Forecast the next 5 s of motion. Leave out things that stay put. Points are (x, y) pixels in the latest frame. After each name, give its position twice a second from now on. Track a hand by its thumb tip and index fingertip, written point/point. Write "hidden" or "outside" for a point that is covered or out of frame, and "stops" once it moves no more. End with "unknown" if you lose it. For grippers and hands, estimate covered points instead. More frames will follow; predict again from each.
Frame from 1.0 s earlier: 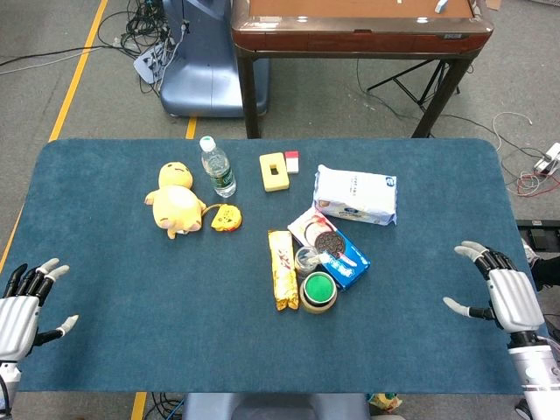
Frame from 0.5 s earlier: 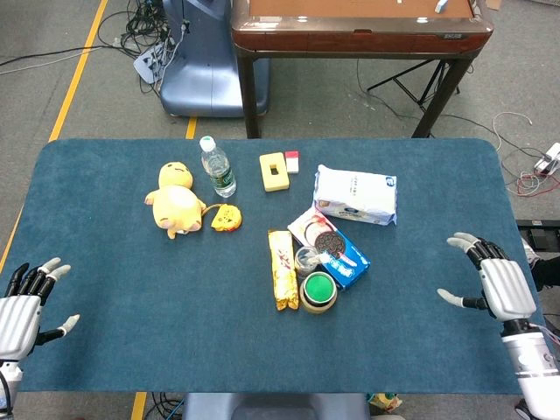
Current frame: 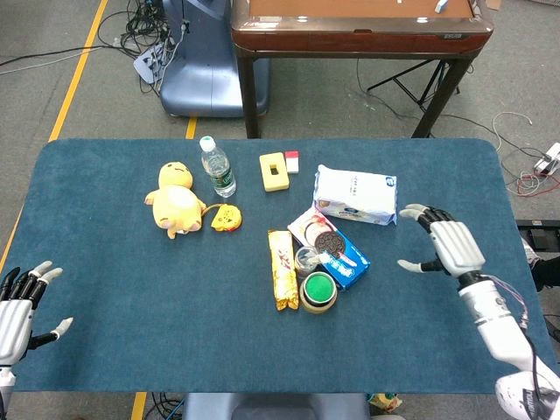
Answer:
clear test tube with white cap: (315, 259) (315, 259) (315, 259) (315, 259) (316, 259) (318, 260) (323, 246) (353, 231) (353, 235) (360, 236) (363, 236)
right robot hand: (398, 262)/(400, 213) (345, 270)/(344, 237) (323, 267)/(323, 244) (313, 270)/(313, 250) (311, 267)/(313, 252) (312, 265)/(314, 254) (320, 250)/(322, 239) (347, 234)/(352, 224) (350, 237)/(354, 228) (357, 239)/(360, 228) (359, 238)/(361, 229)

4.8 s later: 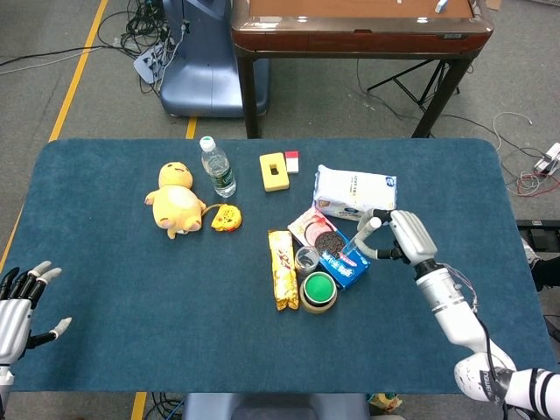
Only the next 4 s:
clear test tube with white cap: (361, 236) (365, 236) (370, 234) (369, 233) (350, 235) (328, 236) (320, 241) (317, 246) (318, 246)
right robot hand: (357, 239)/(360, 229) (361, 238)/(363, 228) (366, 236)/(369, 226) (365, 236)/(369, 226) (347, 237)/(351, 228) (326, 240)/(329, 230) (317, 244)/(320, 233) (311, 255)/(312, 239) (309, 266)/(306, 234)

